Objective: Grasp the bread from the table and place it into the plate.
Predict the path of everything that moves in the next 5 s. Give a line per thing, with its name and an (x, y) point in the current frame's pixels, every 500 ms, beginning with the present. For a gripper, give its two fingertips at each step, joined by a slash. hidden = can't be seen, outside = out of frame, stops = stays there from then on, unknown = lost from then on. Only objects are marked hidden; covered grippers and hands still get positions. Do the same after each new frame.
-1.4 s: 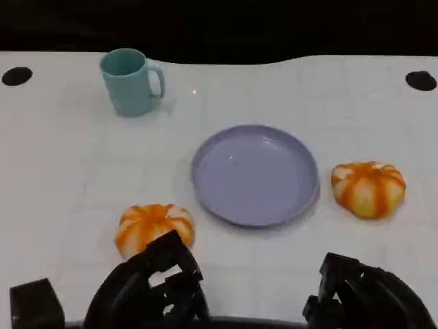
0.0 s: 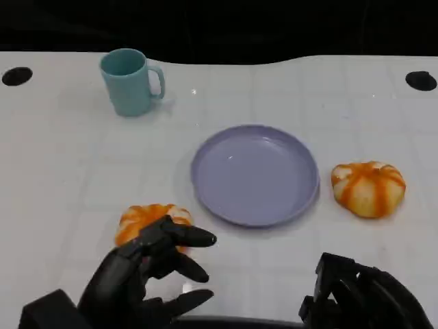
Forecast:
orange striped bread bun: (155, 235) (155, 235) (155, 235) (155, 235) (155, 234) (154, 231) (156, 215) (162, 187) (190, 167) (220, 159) (241, 163)
left gripper: (213, 293)/(216, 239) (192, 289)/(201, 213) (171, 283)/(186, 195) (154, 274)/(170, 202) (149, 265)/(166, 211) (153, 261)/(166, 213) (161, 250)/(166, 201) (166, 226)/(170, 174) (192, 206)/(199, 149) (220, 195)/(229, 141) (235, 196)/(249, 148)
right gripper: (305, 317)/(318, 295) (303, 317)/(316, 295) (302, 316)/(314, 294) (302, 316)/(314, 294) (302, 315)/(314, 293) (302, 315)/(314, 293) (302, 316)/(314, 294) (302, 317)/(314, 295) (300, 322)/(313, 300) stops

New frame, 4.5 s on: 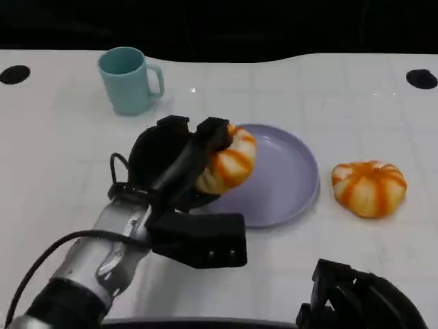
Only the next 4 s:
orange striped bread bun: (220, 159) (241, 163) (256, 172) (272, 173) stops
left gripper: (220, 195)/(229, 141) (235, 196)/(249, 148) (235, 199)/(260, 154) (239, 196)/(264, 133) (246, 201)/(261, 142) (237, 235)/(240, 191) (227, 269)/(218, 240) (217, 290)/(203, 267) (214, 299)/(200, 276)

